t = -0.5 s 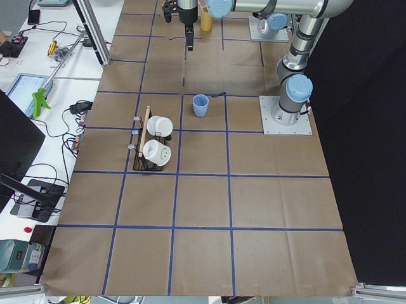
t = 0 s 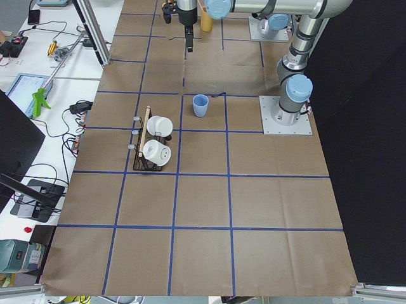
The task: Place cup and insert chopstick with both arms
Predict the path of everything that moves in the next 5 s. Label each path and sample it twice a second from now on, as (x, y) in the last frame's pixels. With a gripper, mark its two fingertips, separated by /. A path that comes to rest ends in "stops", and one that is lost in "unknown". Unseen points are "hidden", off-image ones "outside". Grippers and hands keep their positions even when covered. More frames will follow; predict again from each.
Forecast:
light blue cup: (200, 106) (200, 106) (200, 106) (200, 106) (195, 92) (189, 76) (184, 62) (186, 59) (188, 57) stops
right gripper: (190, 52)/(190, 49) (192, 68)/(192, 65) (195, 85)/(195, 81) (198, 101)/(198, 97) (193, 89)/(193, 85) (188, 72)/(188, 69) (183, 56)/(183, 54) (184, 52)/(184, 50) (186, 48)/(186, 46) (183, 40)/(183, 38) (184, 40)/(184, 38)

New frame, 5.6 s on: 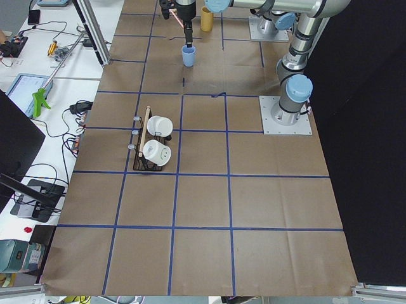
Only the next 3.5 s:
pink chopstick: (181, 23) (180, 30) (180, 37) (180, 41) (181, 44) stops
left gripper: (172, 13)/(172, 11) (170, 21)/(170, 19) (168, 28)/(168, 26) outside outside outside outside outside

